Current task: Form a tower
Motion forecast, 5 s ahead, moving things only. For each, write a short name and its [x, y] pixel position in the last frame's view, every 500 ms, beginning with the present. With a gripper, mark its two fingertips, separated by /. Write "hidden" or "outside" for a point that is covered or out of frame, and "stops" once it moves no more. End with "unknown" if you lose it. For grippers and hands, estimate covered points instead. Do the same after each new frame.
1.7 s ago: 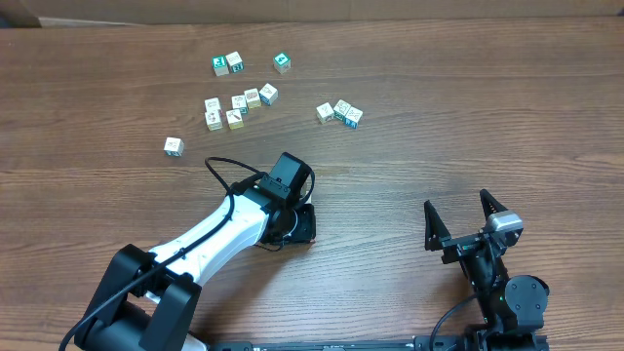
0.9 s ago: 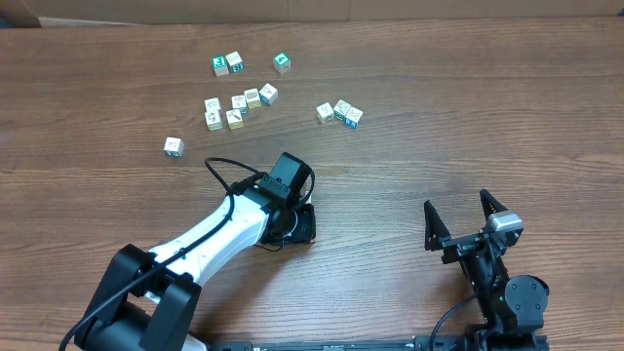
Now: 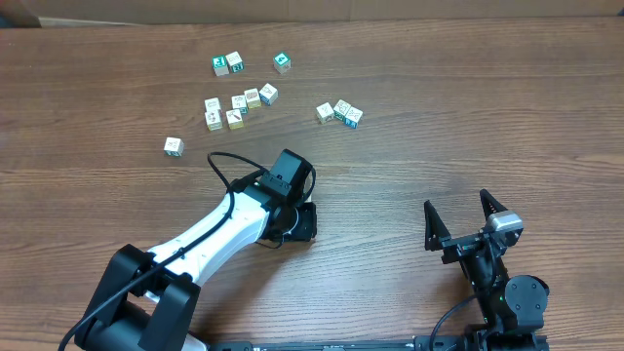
robot's left gripper: [302, 232]/[309, 232] [295, 193]/[303, 193] stops

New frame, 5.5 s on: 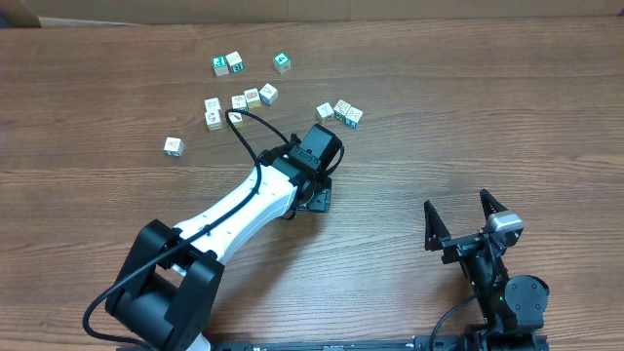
robot's left gripper: [286, 196]/[318, 198] [287, 198]/[319, 200] [294, 203]/[314, 204] [295, 201]/[308, 201] [297, 201]/[307, 201] [288, 188]/[320, 187] [233, 132]/[263, 123] [151, 147]/[194, 121] stops

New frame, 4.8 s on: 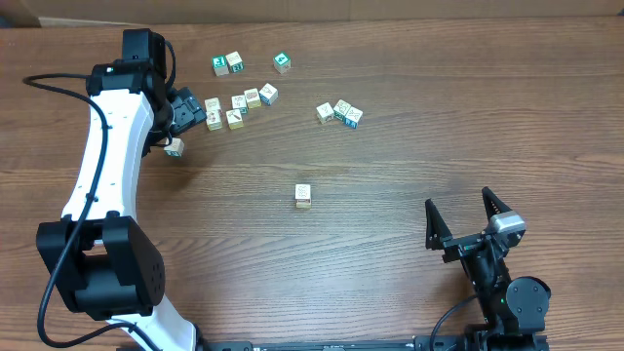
robot's right gripper: [431, 201]/[481, 189] [432, 200]/[482, 188] [438, 201]/[489, 187] [462, 156]/[523, 142] [430, 103]/[479, 103] [406, 91]/[448, 93] [365, 103]/[406, 100] [342, 114]/[376, 104] [345, 121]/[369, 106] [351, 120]/[358, 114] [360, 115]/[367, 111]

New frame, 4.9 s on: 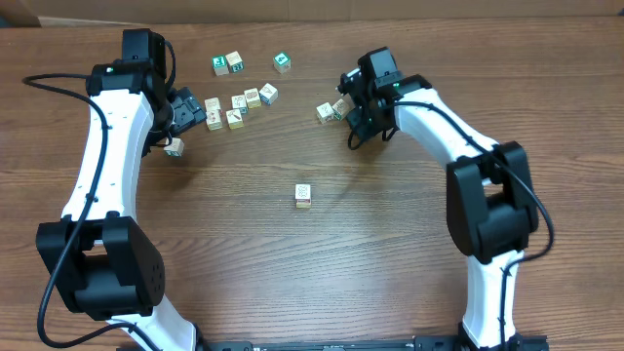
robot's right gripper: [357, 125]/[364, 121] [370, 96]/[380, 95] [328, 158]/[339, 158] [305, 183]/[315, 183] [301, 186]/[312, 186] [302, 188]/[313, 188] [301, 188]/[312, 188] [301, 190]/[311, 189] [301, 191]/[314, 191] [293, 193]/[321, 193] [273, 173]/[320, 170]

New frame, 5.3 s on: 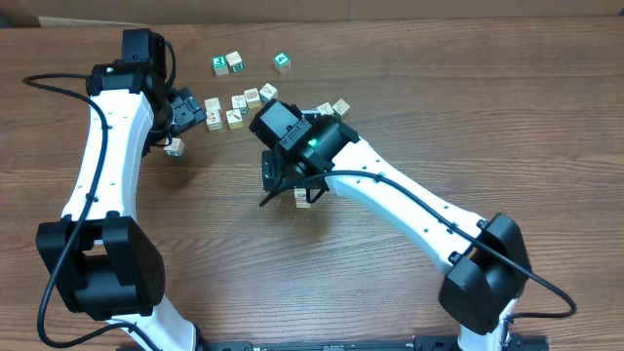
robot's right gripper: [278, 180]/[327, 176] [281, 195]/[323, 193] [293, 196]/[324, 196] [293, 195]/[320, 195] [293, 199]/[317, 198] [295, 200]/[316, 199] [297, 201]/[316, 200] [301, 201]/[312, 199] [305, 203]/[315, 202] [303, 193]/[313, 192] [309, 187]/[319, 187]

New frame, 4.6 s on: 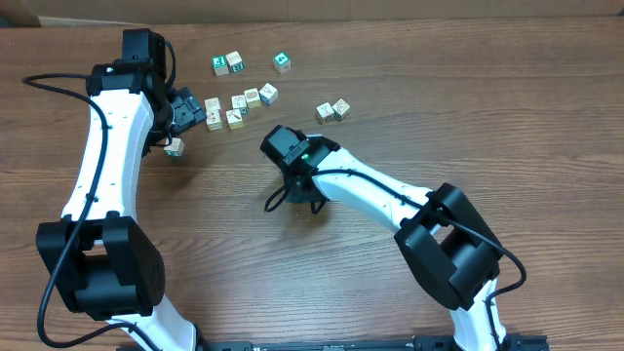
robot's right gripper: [307, 190]/[317, 190] [309, 187]/[319, 187] [306, 187]/[322, 187] [300, 186]/[328, 186] [289, 163]/[329, 161] [328, 123]/[376, 124] [375, 101]/[423, 111] [374, 96]/[421, 106] [370, 92]/[417, 103] [367, 90]/[413, 101] [353, 89]/[391, 95]

